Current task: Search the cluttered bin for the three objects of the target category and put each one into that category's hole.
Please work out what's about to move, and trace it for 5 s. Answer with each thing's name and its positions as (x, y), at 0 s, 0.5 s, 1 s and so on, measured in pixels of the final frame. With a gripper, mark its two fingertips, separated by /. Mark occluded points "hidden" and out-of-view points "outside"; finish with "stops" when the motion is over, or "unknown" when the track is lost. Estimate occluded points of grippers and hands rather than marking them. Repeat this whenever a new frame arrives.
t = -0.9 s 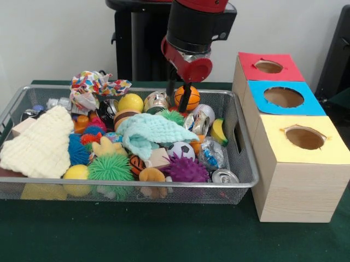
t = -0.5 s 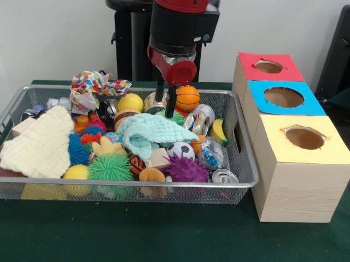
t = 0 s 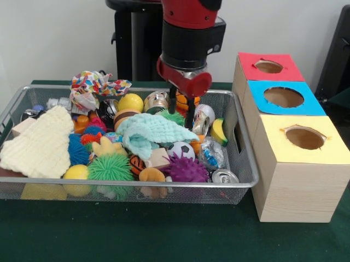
crushed clear plastic bottle: (211, 153) (211, 153) (211, 153) (216, 156) (221, 158) (222, 157) (219, 158) (217, 158) (215, 158) (216, 158) (219, 155)
gripper: (180, 122)/(168, 111) (209, 131)/(192, 124) (222, 136)/(203, 131) (222, 141)/(204, 137) (217, 142)/(199, 138) (220, 144)/(202, 140) (235, 144)/(216, 140) (237, 140)/(218, 135) (231, 140)/(212, 135) (219, 150)/(202, 143) (214, 158)/(197, 151)

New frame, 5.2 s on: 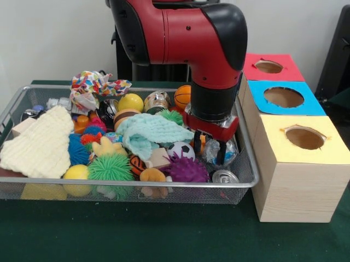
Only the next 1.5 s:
gripper: (214, 160)/(197, 153) (220, 161)/(203, 154) (221, 150)/(204, 141) (204, 154)/(188, 144)

